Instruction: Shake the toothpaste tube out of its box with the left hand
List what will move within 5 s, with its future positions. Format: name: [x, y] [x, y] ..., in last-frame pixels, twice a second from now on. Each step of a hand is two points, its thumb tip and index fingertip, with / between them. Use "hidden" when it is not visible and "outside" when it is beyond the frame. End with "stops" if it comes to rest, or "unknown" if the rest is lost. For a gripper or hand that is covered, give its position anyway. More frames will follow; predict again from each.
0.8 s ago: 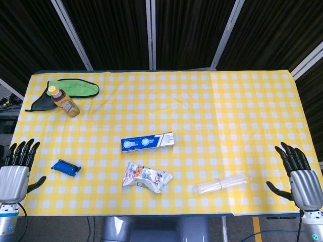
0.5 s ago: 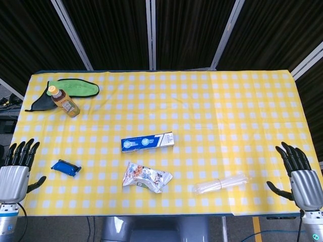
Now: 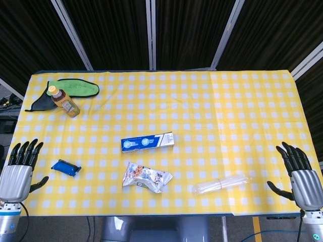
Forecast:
blue and white toothpaste box: [147, 142] [147, 142] [147, 142] [147, 142] [147, 142] [147, 142] [142, 135] [125, 124] [107, 113] [104, 109] [103, 123]
toothpaste tube with white cap: hidden hidden hidden hidden hidden hidden hidden hidden hidden [160, 152] [159, 162]
left robot hand: [48, 177]/[42, 143] [61, 168]/[58, 133] [88, 152]/[93, 122] [109, 153]/[114, 127] [127, 154]/[133, 131] [132, 153]/[137, 133] [126, 145]/[131, 127] [109, 132]/[115, 115] [91, 120]/[99, 103] [85, 117]/[94, 100] [82, 133]/[90, 114]
right robot hand: [268, 182]/[277, 147] [268, 183]/[277, 147] [272, 180]/[283, 145] [275, 179]/[287, 143] [278, 178]/[291, 141] [279, 177]/[294, 141] [279, 177]/[294, 141] [279, 178]/[293, 141] [278, 179]/[292, 142] [277, 179]/[291, 143] [276, 180]/[290, 143]

